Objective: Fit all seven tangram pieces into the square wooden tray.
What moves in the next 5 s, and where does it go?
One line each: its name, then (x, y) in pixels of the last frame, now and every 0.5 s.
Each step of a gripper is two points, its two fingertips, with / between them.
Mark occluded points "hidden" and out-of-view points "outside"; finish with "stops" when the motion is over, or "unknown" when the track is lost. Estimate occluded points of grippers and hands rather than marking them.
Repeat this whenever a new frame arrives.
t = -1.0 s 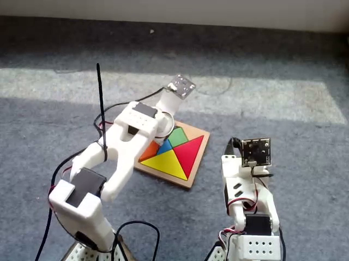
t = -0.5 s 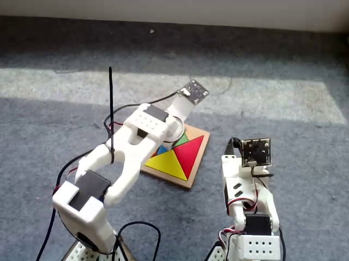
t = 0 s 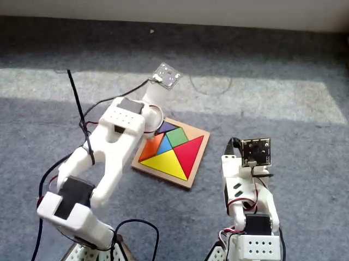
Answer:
left gripper: (149, 134)/(152, 135) (159, 139)/(161, 141) (158, 137)/(160, 138) (153, 126)/(156, 128) (138, 116)/(141, 117) (112, 115)/(115, 115) (100, 130)/(103, 130) (99, 165)/(103, 165) (101, 191)/(105, 192) stops
right gripper: (232, 138)/(235, 138) (232, 138)/(235, 138) (231, 138)/(235, 138) (229, 139)/(232, 139) (225, 142)/(228, 141) (220, 152)/(223, 151) (212, 160)/(215, 159) (211, 179)/(214, 178) (213, 191)/(216, 190) stops

